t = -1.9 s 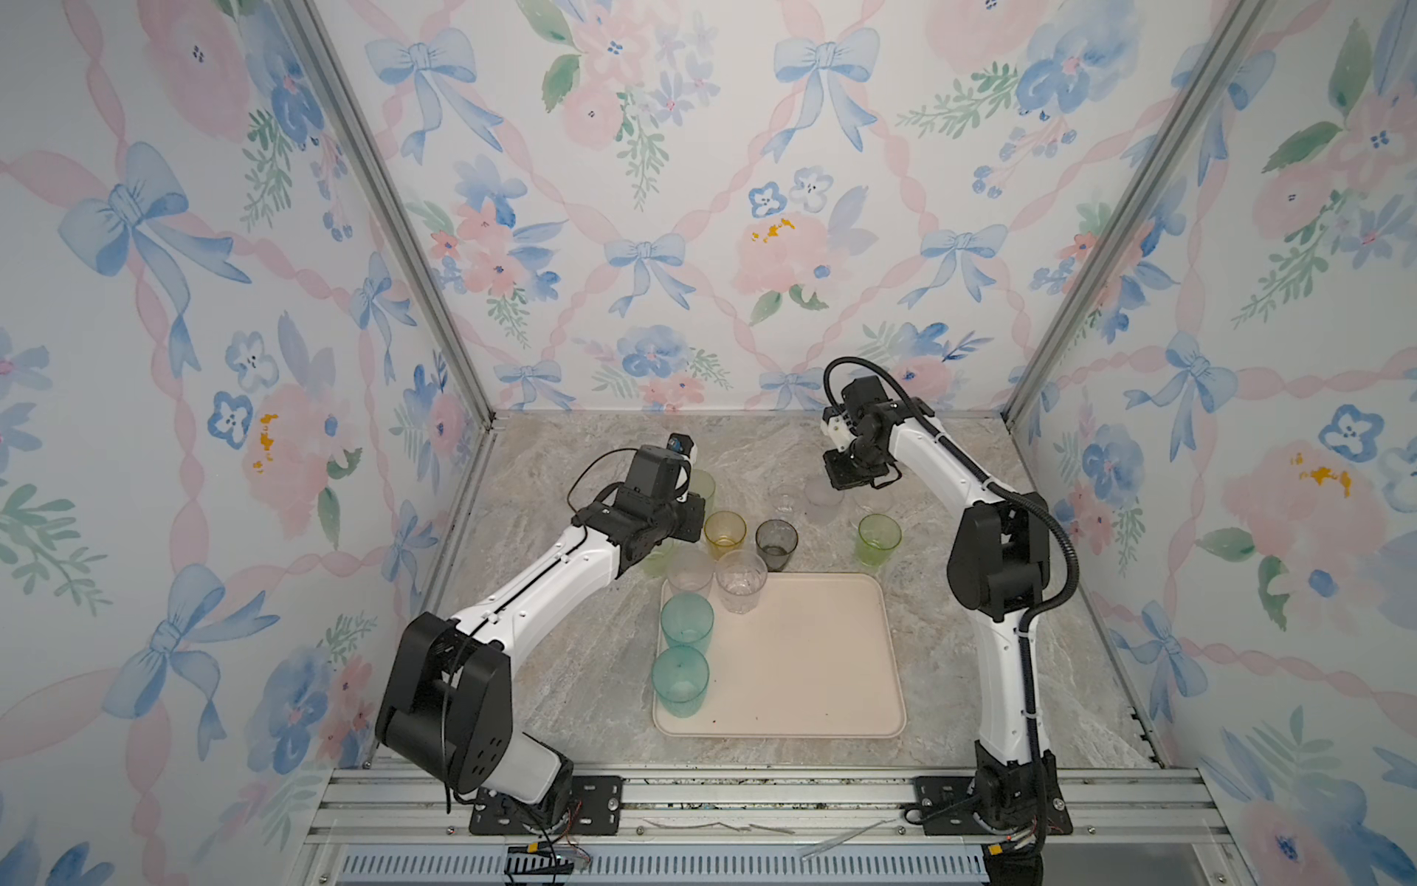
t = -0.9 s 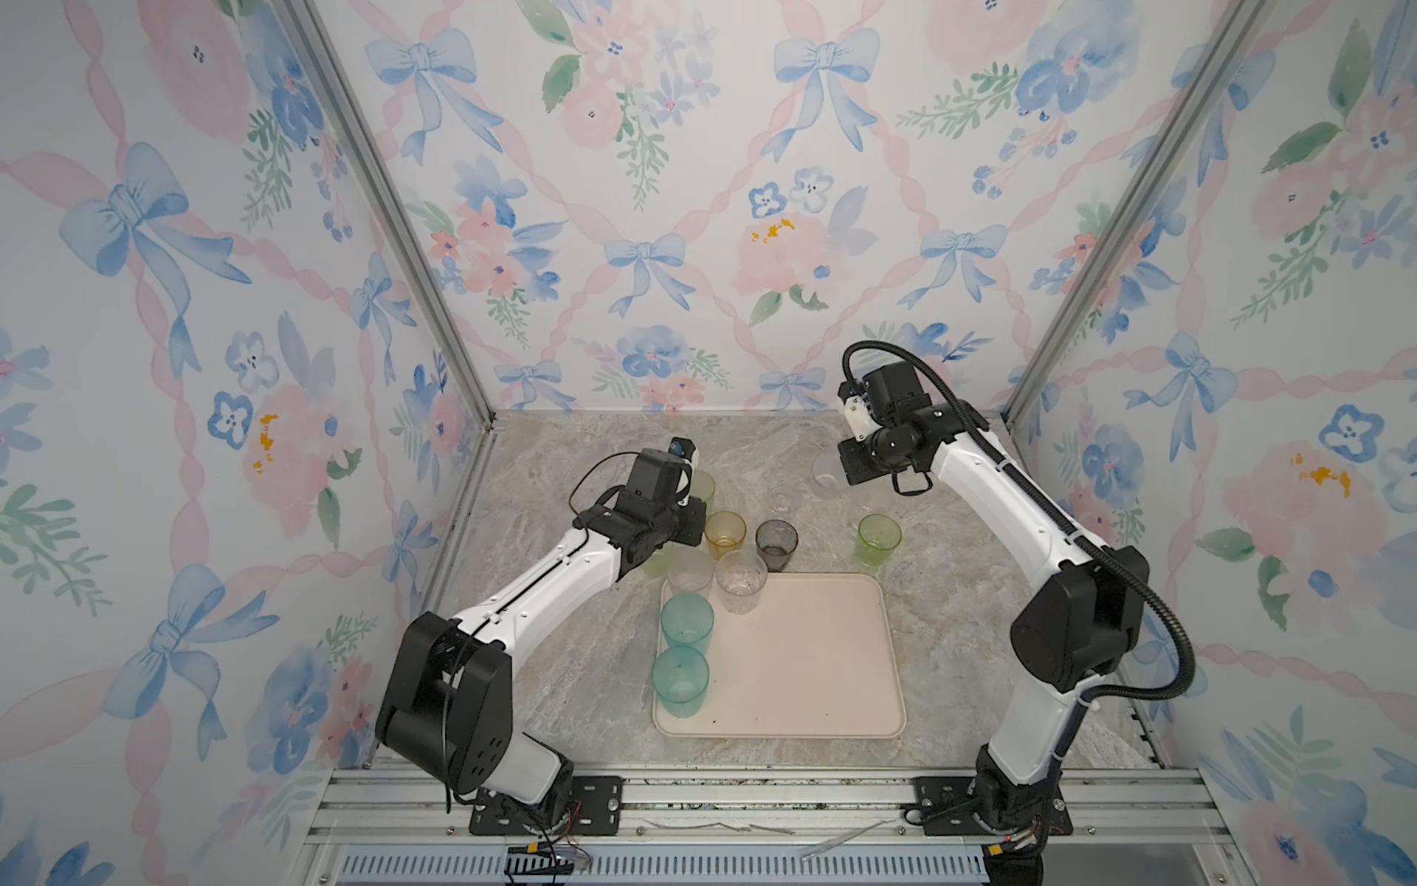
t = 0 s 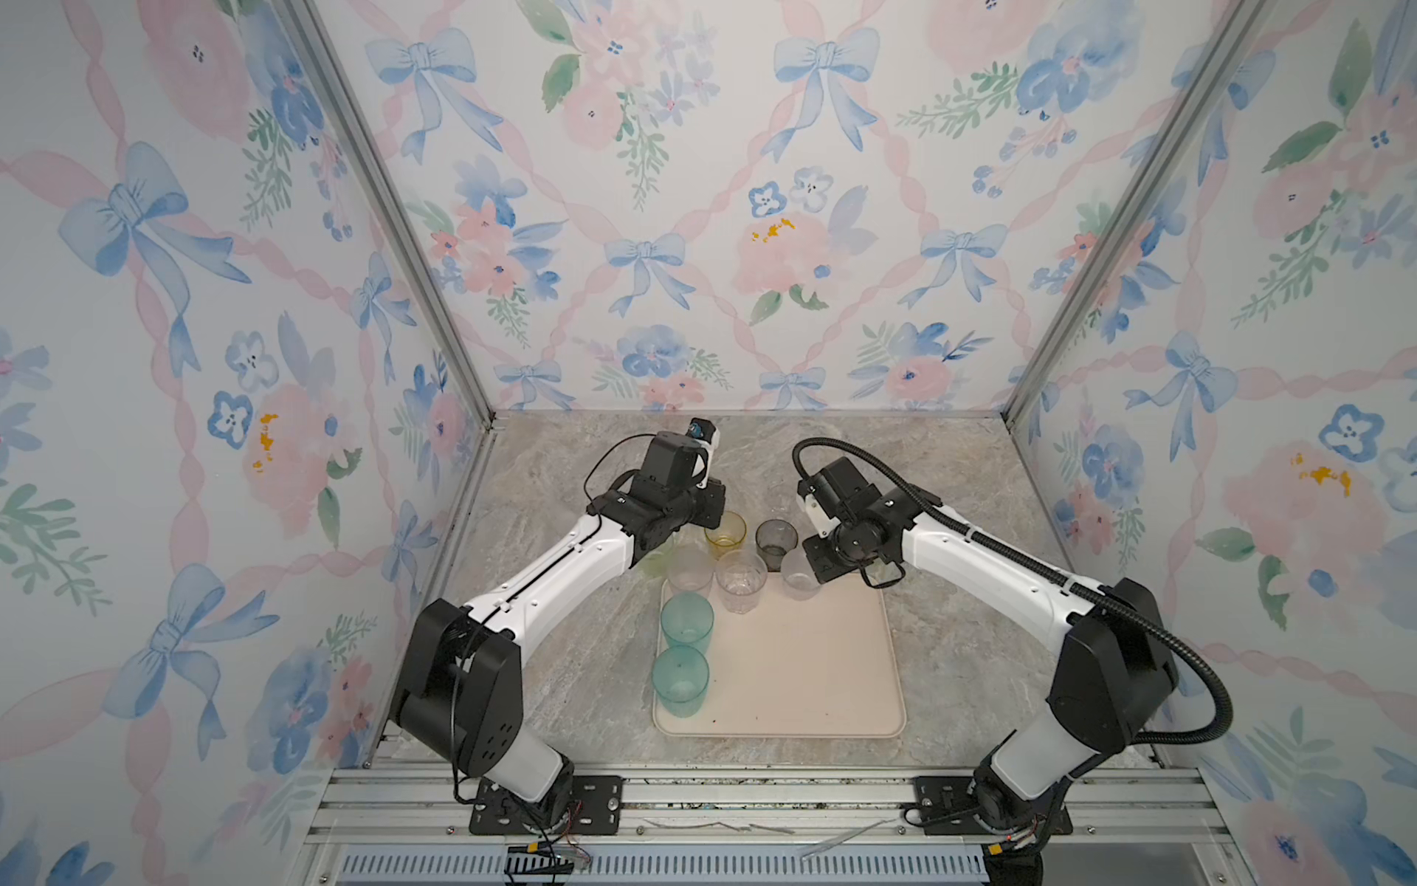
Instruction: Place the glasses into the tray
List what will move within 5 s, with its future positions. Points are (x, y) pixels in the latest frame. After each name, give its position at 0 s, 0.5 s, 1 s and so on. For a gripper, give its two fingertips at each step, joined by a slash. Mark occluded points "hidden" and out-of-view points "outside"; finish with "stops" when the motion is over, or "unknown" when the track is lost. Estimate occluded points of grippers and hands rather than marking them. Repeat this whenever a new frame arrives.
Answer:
robot's left gripper: (710, 489)/(722, 492) (710, 488)/(723, 491) (711, 489)/(724, 492) (720, 483)/(733, 487) (765, 468)/(774, 472) (818, 477)/(827, 482) (838, 487)/(851, 494) (853, 486)/(865, 492) stops
robot's right gripper: (820, 562)/(821, 561) (809, 568)/(811, 567) (808, 572)/(809, 571) (803, 570)/(818, 565) (872, 507)/(896, 505) (898, 516)/(922, 517) (913, 508)/(936, 511) stops

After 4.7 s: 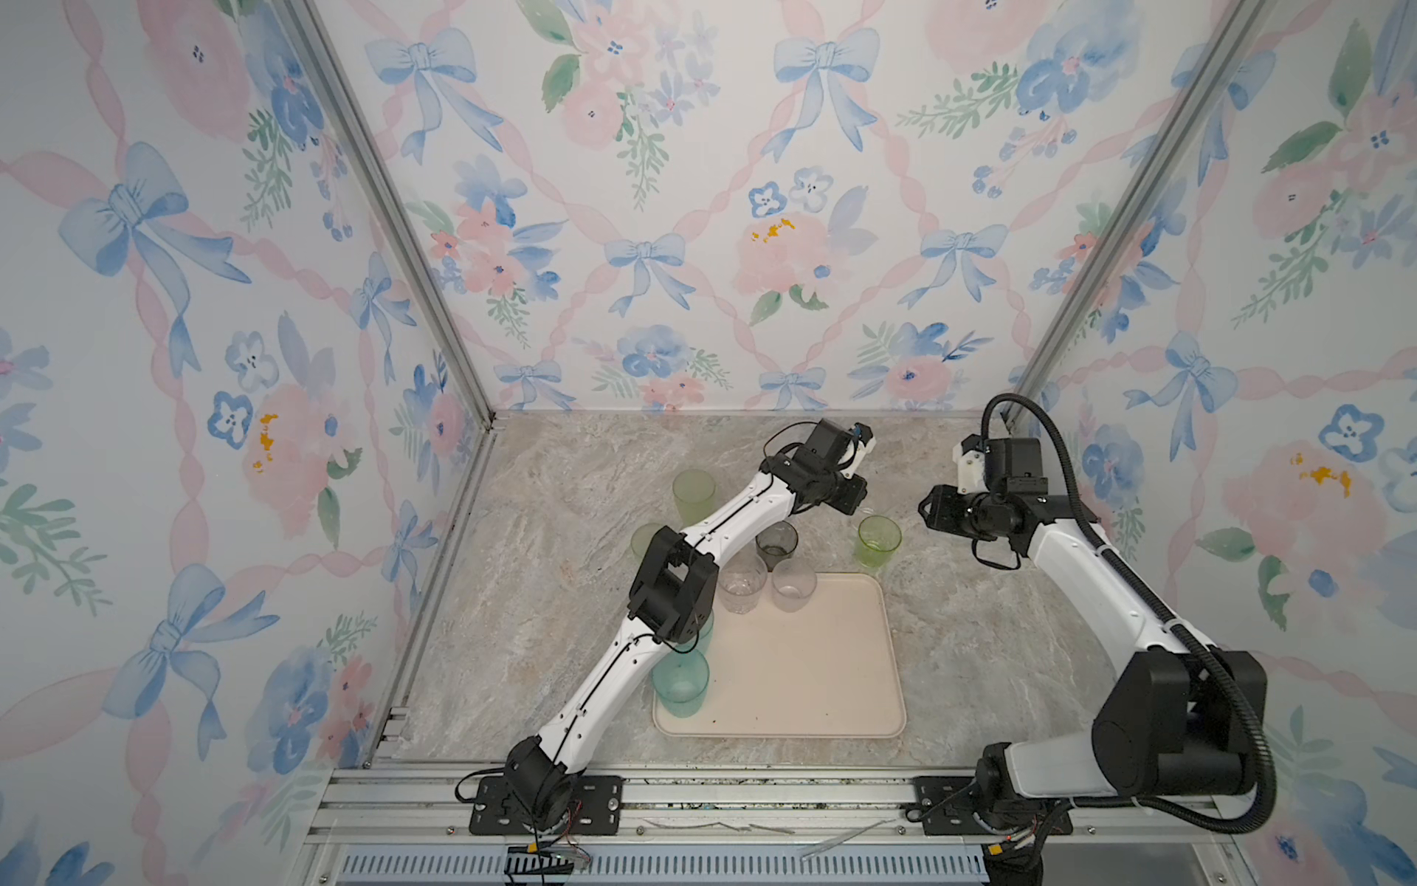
clear glass: (857, 505) (857, 505) (857, 505) (857, 499) (853, 484) (845, 475) (857, 545) (855, 579) (853, 583) (847, 587) (842, 587)
robot's left gripper: (856, 490)/(866, 495) (855, 489)/(861, 492) (855, 491)/(857, 491) (852, 485)/(853, 485) (844, 465)/(844, 465) (827, 450)/(828, 450) (840, 527)/(841, 528) (842, 562)/(843, 563) stops

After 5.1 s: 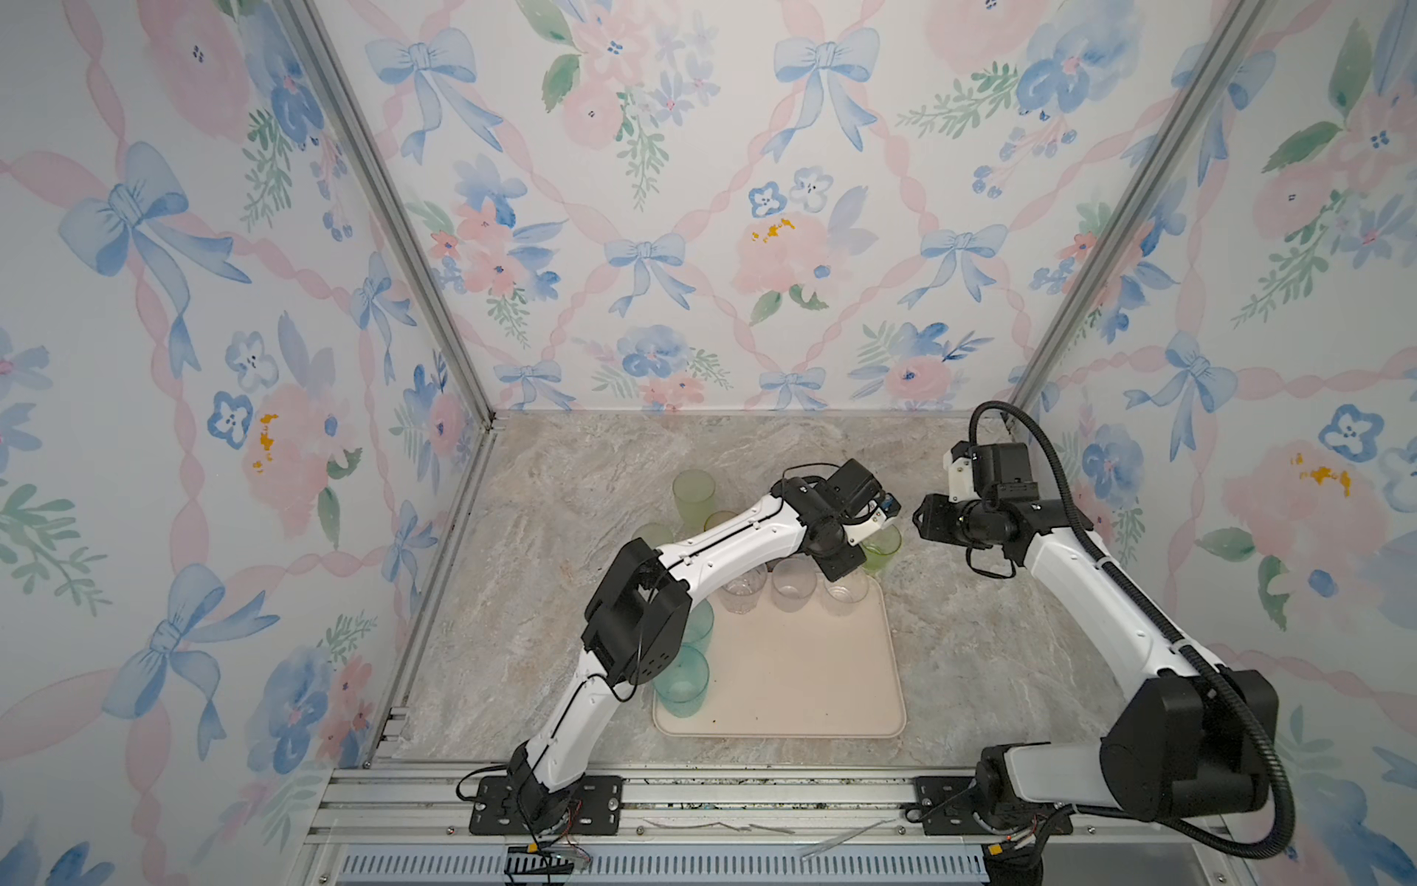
tall pale green glass: (695, 496) (695, 496) (695, 496) (695, 496) (695, 496) (695, 496) (696, 496) (697, 496) (714, 486) (742, 474) (769, 585)
robot's left gripper: (839, 554)/(846, 563) (816, 463)/(824, 471) (693, 485)/(705, 488) (665, 467)/(679, 468) (670, 475)/(682, 476) (671, 479)/(682, 480) (674, 482)/(683, 483) (679, 480)/(681, 481) (673, 474)/(674, 474) (719, 458)/(720, 459) (764, 578)/(765, 579)
robot's right gripper: (913, 518)/(936, 522) (906, 511)/(929, 514) (848, 500)/(867, 498) (830, 509)/(849, 506) (830, 510)/(850, 507) (830, 512)/(849, 509) (830, 513)/(849, 510) (831, 513)/(851, 510) (832, 514)/(851, 512) (849, 520)/(869, 517) (873, 519)/(895, 518)

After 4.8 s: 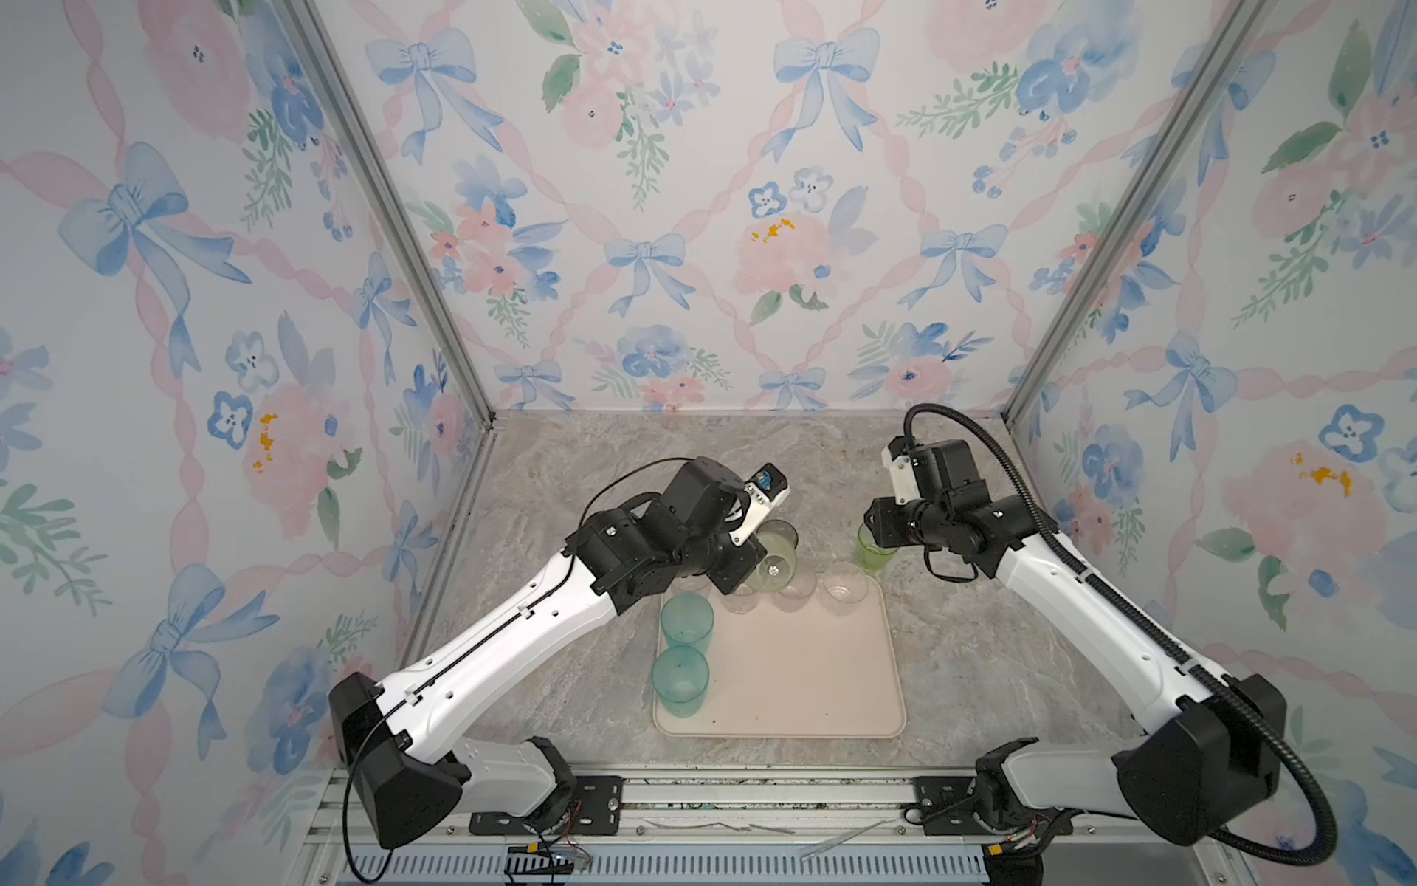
tall pale green glass: (768, 563) (770, 618) (753, 625) stops
robot's left gripper: (752, 541)/(753, 542) (758, 595)/(759, 597) (739, 603)/(740, 603) (737, 604)/(738, 605) (732, 603)/(739, 609) (733, 594)/(741, 601) (674, 524)/(685, 529) (623, 534)/(635, 536) (626, 536)/(637, 537) (627, 543)/(638, 544) (633, 547)/(637, 547)

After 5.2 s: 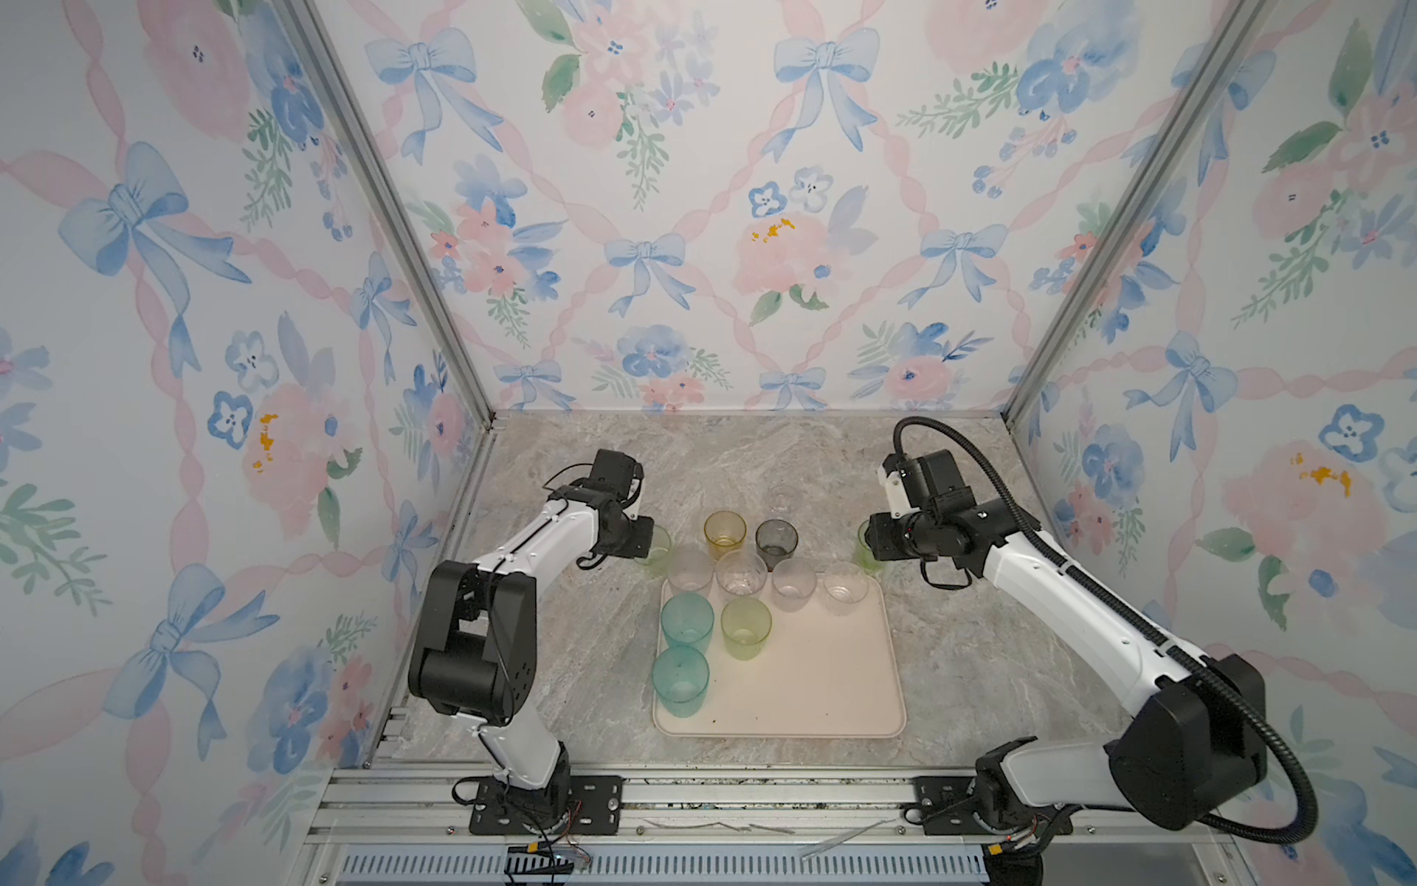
short pale green glass: (651, 549) (664, 511) (754, 534) (810, 594) (812, 637) (807, 639) stops
robot's left gripper: (634, 546)/(636, 546) (627, 501)/(629, 502) (745, 507)/(747, 508) (817, 588)/(819, 590) (805, 618)/(806, 620) (798, 621)/(799, 623) (794, 619)/(795, 621) (789, 612)/(795, 623) (789, 607)/(795, 617) (784, 549)/(791, 559) (673, 474)/(688, 480)
robot's right gripper: (867, 538)/(889, 536) (866, 537)/(888, 536) (875, 533)/(898, 532) (902, 535)/(925, 536) stops

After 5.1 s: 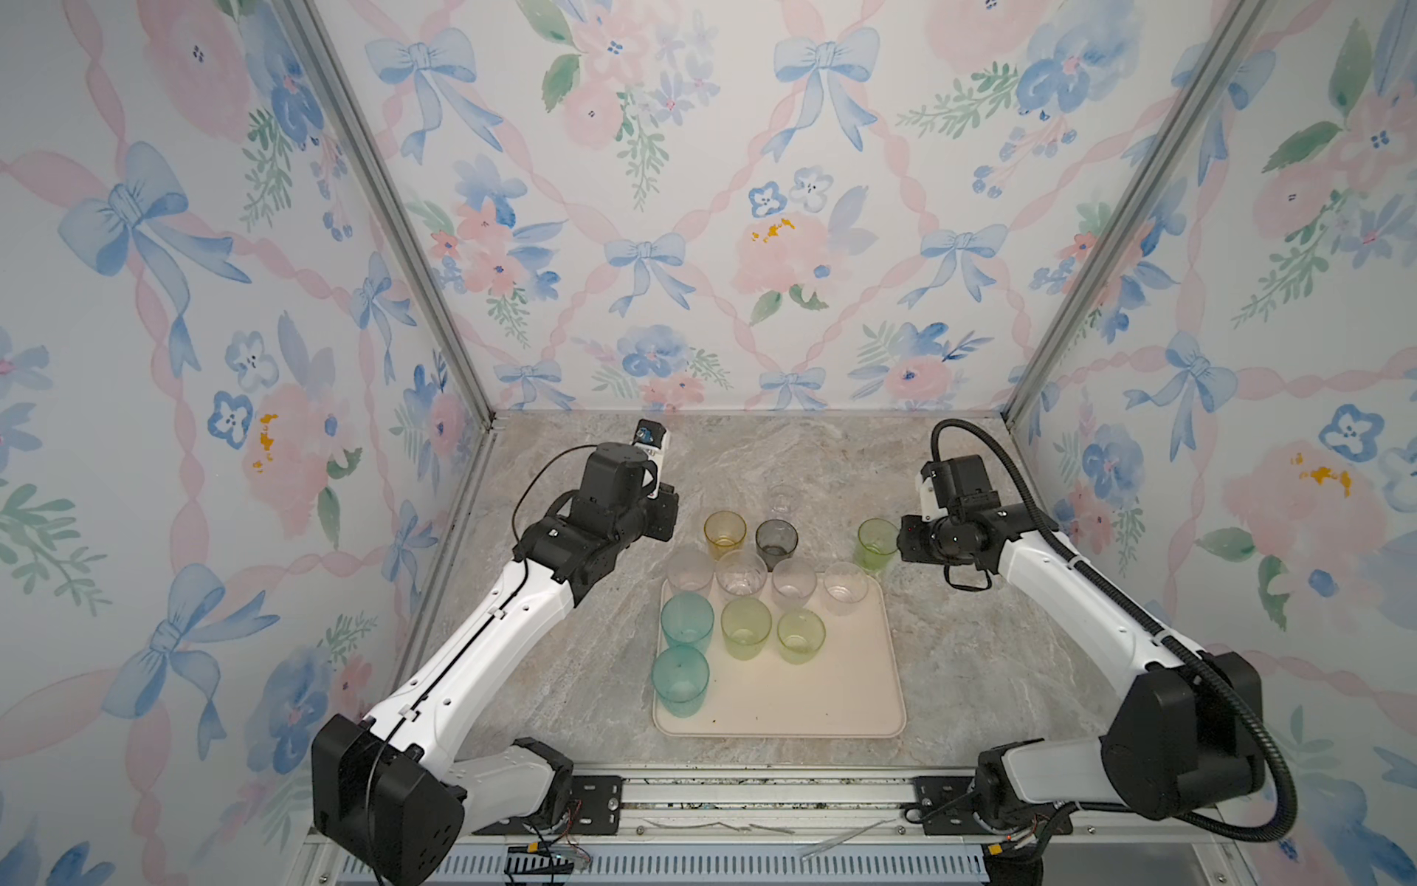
bright green glass: (877, 545) (877, 545) (877, 545) (877, 545) (877, 545) (884, 527) (889, 552) (876, 600) (859, 631) stops
robot's left gripper: (657, 488)/(673, 492) (634, 496)/(656, 496) (627, 498)/(652, 497) (616, 495)/(641, 494) (616, 496)/(640, 495) (617, 497)/(640, 496) (616, 497)/(640, 496) (626, 488)/(649, 488) (629, 489)/(660, 490) stops
robot's right gripper: (899, 543)/(922, 545) (899, 532)/(921, 534) (899, 532)/(917, 533) (897, 536)/(909, 537) (896, 539)/(903, 540) (899, 534)/(900, 534) (917, 525)/(919, 525) (903, 623)/(904, 623) (879, 624)/(880, 624) stops

